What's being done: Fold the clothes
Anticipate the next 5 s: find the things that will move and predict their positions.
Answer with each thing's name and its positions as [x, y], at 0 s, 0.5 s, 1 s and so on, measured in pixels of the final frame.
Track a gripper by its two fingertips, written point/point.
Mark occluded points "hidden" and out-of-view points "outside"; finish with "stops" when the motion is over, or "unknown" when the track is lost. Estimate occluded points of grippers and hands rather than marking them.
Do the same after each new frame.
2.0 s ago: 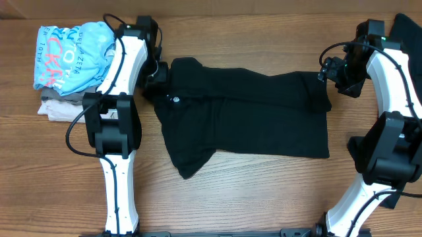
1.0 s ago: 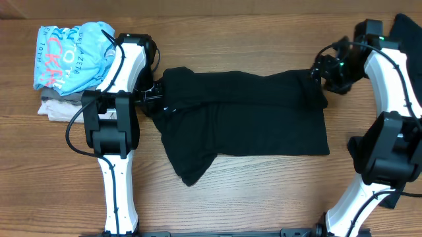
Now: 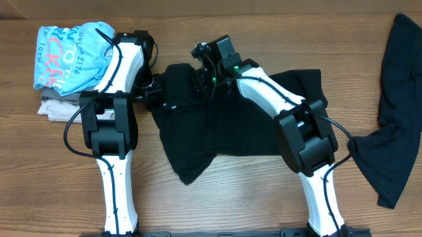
black t-shirt: [236, 117] [235, 118] [236, 117] [237, 114] [237, 113] [237, 113] [237, 113] [237, 113] [237, 113] [237, 109] [238, 103]
robot's left gripper: [152, 105]/[153, 105] [147, 108]/[147, 108] [148, 111]/[149, 111] [137, 55]/[160, 52] [135, 57]/[157, 54] [179, 40]/[203, 48] [202, 59]/[202, 59] [200, 57]/[200, 57] [196, 59]/[196, 59] [184, 56]/[184, 56] [175, 38]/[184, 39]
robot's right gripper: [190, 82]/[199, 77] [203, 80]/[203, 80] [211, 82]/[211, 82] [223, 77]/[226, 77] [217, 56]/[236, 56] [285, 55]/[311, 64] [298, 55]/[318, 62] [308, 61]/[328, 67] [307, 69]/[325, 75] [320, 70]/[320, 70] [329, 62]/[339, 66]

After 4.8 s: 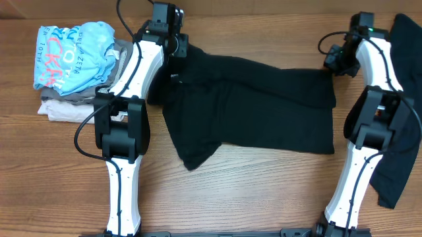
black t-shirt: [237, 104] [239, 102] [239, 102] [239, 102] [239, 102] [239, 102] [239, 102] [240, 101] [243, 97] [245, 96] [247, 96]
robot's left gripper: [179, 44]/[180, 44] [165, 40]/[193, 42] [148, 21]/[184, 24] [135, 82]/[173, 77] [176, 121]/[210, 122] [184, 151]/[205, 154] [191, 157]/[199, 158] [193, 148]/[193, 148] [196, 128]/[196, 128] [185, 116]/[185, 116] [184, 113]/[184, 113]
robot's right gripper: [332, 69]/[333, 69] [325, 58]/[348, 69] [359, 30]/[388, 50] [335, 78]/[363, 98] [319, 109]/[342, 128] [320, 106]/[343, 124] [320, 103]/[343, 122] [315, 119]/[334, 135] [315, 140]/[331, 157] [322, 141]/[331, 151] [327, 148]/[327, 149]

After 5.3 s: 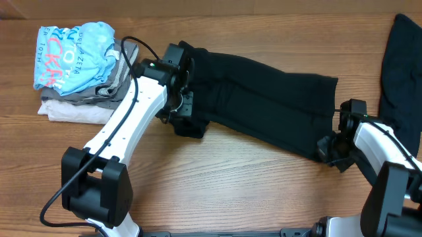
black t-shirt: [248, 98] [250, 97] [248, 91] [246, 90] [244, 91] [243, 91] [244, 92] [251, 94] [251, 92] [243, 91] [243, 91]
robot's left gripper: [179, 114]/[179, 114] [176, 105]/[176, 105] [179, 69]/[179, 69] [182, 66]/[185, 66] [169, 71]/[199, 74] [150, 59]/[184, 61] [149, 59]/[183, 61] [147, 59]/[181, 61] [144, 60]/[179, 62] [144, 60]/[179, 61] [164, 58]/[195, 63]
robot's right gripper: [325, 161]/[325, 161] [329, 157]/[329, 157] [333, 131]/[333, 131] [332, 117]/[332, 117] [322, 102]/[344, 123] [318, 109]/[340, 121] [324, 111]/[330, 114] [348, 120]/[349, 121] [326, 96]/[327, 96] [275, 85]/[297, 93] [275, 86]/[303, 96]

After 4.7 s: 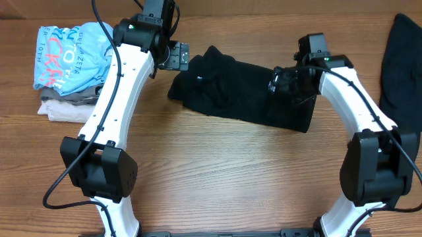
black t-shirt: [243, 91] [243, 91] [243, 91] [243, 91] [246, 92] [248, 93] [246, 92] [241, 91] [235, 91] [228, 91] [222, 90]
robot's left gripper: [146, 60]/[180, 61] [171, 67]/[199, 73] [170, 74]/[192, 78] [188, 80]/[206, 83] [212, 73]/[216, 73] [217, 82]/[228, 83] [200, 83]/[212, 84] [171, 67]/[194, 71] [187, 81]/[207, 86] [202, 86]/[203, 86] [178, 76]/[179, 76]
robot's right gripper: [269, 86]/[295, 96] [278, 91]/[308, 100] [279, 94]/[309, 102] [279, 93]/[310, 101] [279, 93]/[310, 102] [280, 95]/[310, 103] [279, 93]/[310, 102] [279, 93]/[310, 102] [279, 93]/[310, 102] [279, 93]/[310, 102] [281, 93]/[281, 93]

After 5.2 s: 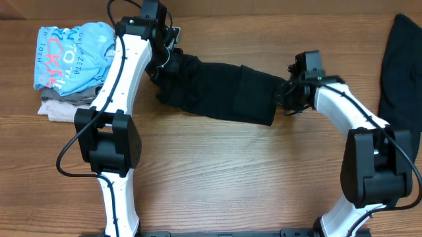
black t-shirt: [219, 90] [222, 90] [241, 93] [247, 95] [245, 93] [243, 92] [245, 92] [253, 93] [255, 93] stops
robot's left gripper: [175, 71]/[176, 71] [183, 73]/[184, 73] [250, 72]/[250, 72] [256, 72]/[256, 73] [251, 50]/[280, 65] [153, 14]/[192, 16] [160, 27]/[195, 30] stops
robot's right gripper: [272, 99]/[272, 99] [267, 108]/[267, 108] [266, 108]/[266, 108] [296, 77]/[296, 77] [323, 75]/[323, 76] [246, 76]/[265, 84] [256, 79]/[256, 79] [297, 87]/[305, 93] [273, 74]/[293, 81] [270, 89]/[270, 89] [266, 98]/[290, 104]

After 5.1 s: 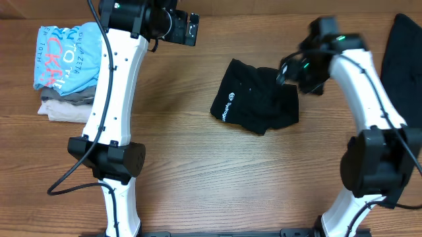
black t-shirt: [255, 97] [255, 97] [247, 95] [239, 92] [238, 92] [236, 92] [234, 90] [221, 81] [192, 61] [107, 55] [40, 50]
robot's left gripper: [161, 27]/[196, 32] [246, 81]/[273, 97] [231, 97]/[254, 115] [189, 84]/[214, 98] [236, 79]/[251, 107] [250, 87]/[262, 114] [240, 85]/[253, 105] [229, 85]/[230, 86] [189, 39]/[191, 40] [89, 11]/[91, 12] [38, 27]/[40, 28]
robot's right gripper: [277, 79]/[302, 88] [343, 64]/[366, 85] [343, 64]/[367, 85] [343, 64]/[367, 85] [343, 65]/[367, 86] [343, 65]/[367, 86] [343, 65]/[368, 86] [344, 65]/[368, 86] [343, 66]/[367, 87] [343, 66]/[367, 87] [342, 70]/[366, 91]

